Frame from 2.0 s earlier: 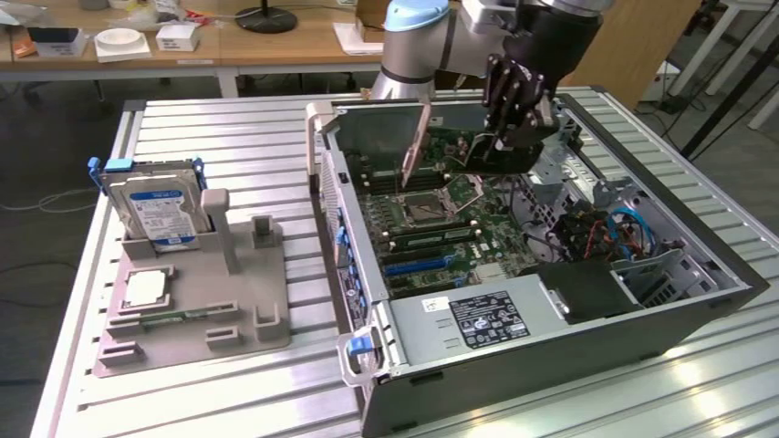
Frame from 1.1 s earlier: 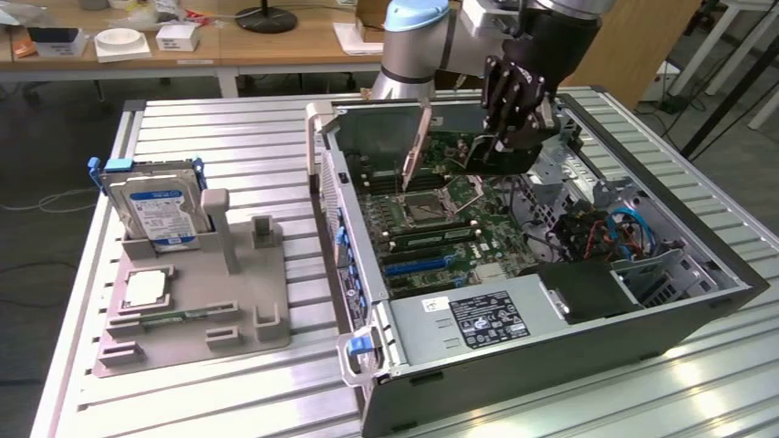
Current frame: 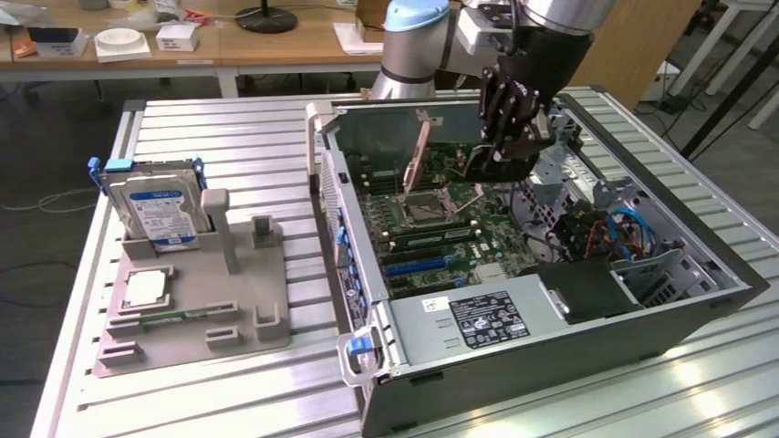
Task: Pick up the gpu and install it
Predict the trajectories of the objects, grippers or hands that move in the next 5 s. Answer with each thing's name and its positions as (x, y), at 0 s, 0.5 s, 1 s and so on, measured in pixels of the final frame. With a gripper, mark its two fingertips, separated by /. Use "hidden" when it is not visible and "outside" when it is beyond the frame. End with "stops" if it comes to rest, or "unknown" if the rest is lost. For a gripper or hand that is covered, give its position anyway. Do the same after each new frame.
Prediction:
graphics card: (470, 157) (472, 158) (474, 159) (475, 160) (475, 161) (472, 164) (470, 168) (469, 170) (467, 172) (462, 174) (457, 176)
gripper: (482, 160)/(487, 170) (483, 160)/(488, 170) (486, 161)/(491, 170) (487, 161)/(492, 171) (486, 163)/(491, 172) (485, 166)/(490, 175) (482, 169)/(487, 179) (480, 171)/(485, 180) (480, 173)/(485, 183) (475, 175)/(480, 185) (469, 178)/(474, 188)

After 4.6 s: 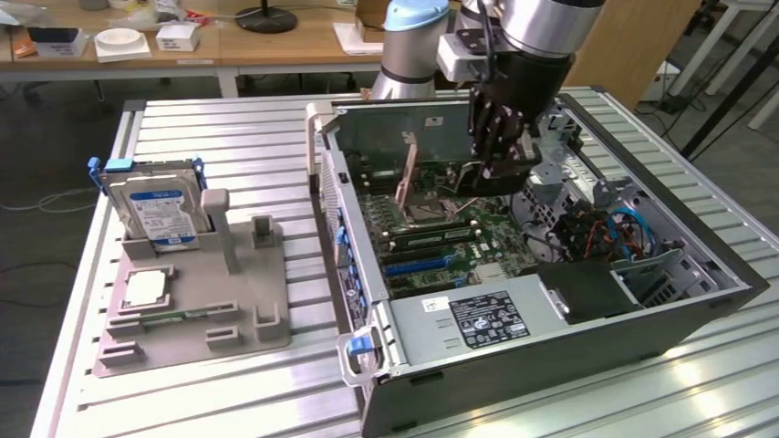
graphics card: (461, 174) (456, 177) (452, 180) (450, 184) (448, 190) (447, 195) (445, 201) (443, 207) (443, 209) (441, 212) (439, 217)
gripper: (473, 175)/(478, 185) (468, 178)/(473, 188) (463, 181)/(468, 191) (462, 184)/(466, 194) (460, 189)/(464, 199) (457, 195)/(462, 205) (455, 200)/(459, 210) (452, 205)/(457, 215) (452, 207)/(457, 217) (451, 210)/(456, 220) (449, 213)/(454, 223)

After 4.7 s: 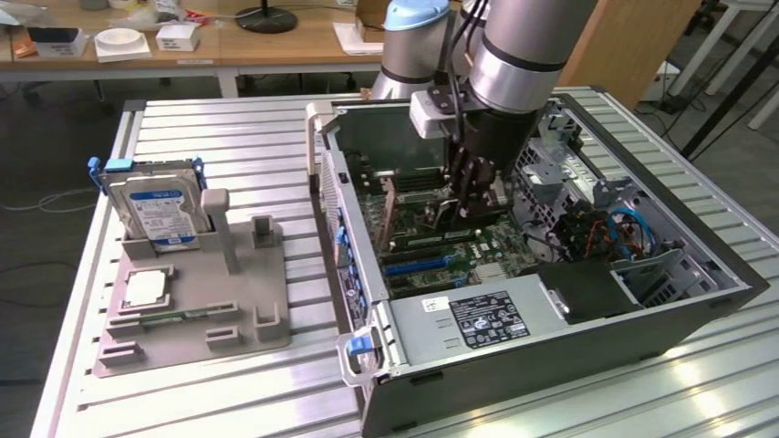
graphics card: (441, 213) (438, 220) (436, 225) (433, 228) (430, 232) (427, 235) (426, 235) (426, 236) (425, 238) stops
gripper: (451, 211)/(456, 221) (449, 215)/(453, 225) (444, 222)/(448, 232) (437, 228)/(442, 239) (434, 231)/(439, 241) (434, 231)/(439, 242) (434, 232)/(439, 242) (434, 233)/(439, 243) stops

